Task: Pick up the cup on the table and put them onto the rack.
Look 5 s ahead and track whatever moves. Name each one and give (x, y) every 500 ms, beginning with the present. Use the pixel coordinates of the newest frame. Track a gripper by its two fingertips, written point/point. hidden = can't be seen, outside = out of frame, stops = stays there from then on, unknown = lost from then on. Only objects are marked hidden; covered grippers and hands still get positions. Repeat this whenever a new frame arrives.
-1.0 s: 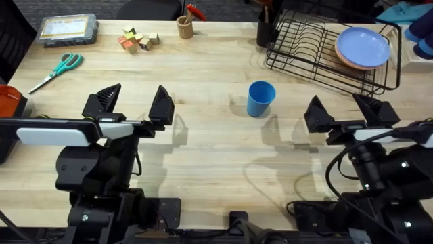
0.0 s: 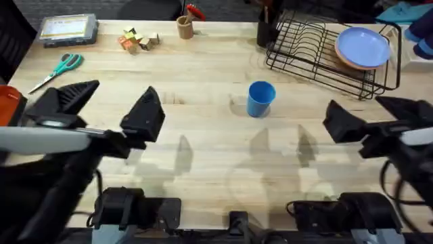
blue plastic cup: (260, 99) (260, 99) (260, 99) (260, 99) (260, 99) (260, 99) (260, 99) (260, 99) (260, 99) (262, 99) (271, 91)
robot's left gripper: (97, 81)/(147, 86) (90, 88)/(144, 93) (118, 89)/(162, 91) stops
robot's right gripper: (336, 97)/(379, 94) (339, 98)/(382, 94) (331, 102)/(370, 99) (337, 76)/(375, 82) (323, 77)/(357, 85) (284, 70)/(315, 72) (269, 82)/(298, 84) (267, 87)/(295, 88) (266, 90)/(294, 91) (270, 90)/(285, 90) (277, 90)/(277, 90)

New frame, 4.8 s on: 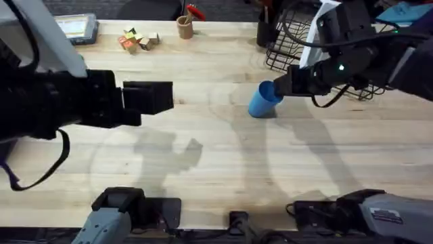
blue plastic cup: (265, 99) (280, 80) (294, 60) (304, 39) (305, 13) (299, 15) (294, 31) (289, 40) (283, 45) stops
robot's right gripper: (277, 90)/(278, 90) (277, 89)/(278, 89) (308, 48)/(308, 48) (325, 34)/(325, 34) outside (315, 6)/(315, 6) (310, 21)/(310, 21) (303, 36)/(303, 36) (296, 41)/(296, 41) (291, 44)/(297, 45) (292, 37)/(299, 38)

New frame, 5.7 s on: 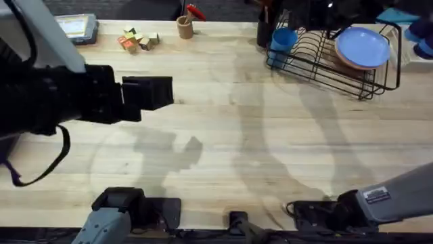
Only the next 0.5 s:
robot's right gripper: (294, 24)/(307, 24) (308, 19)/(347, 17)

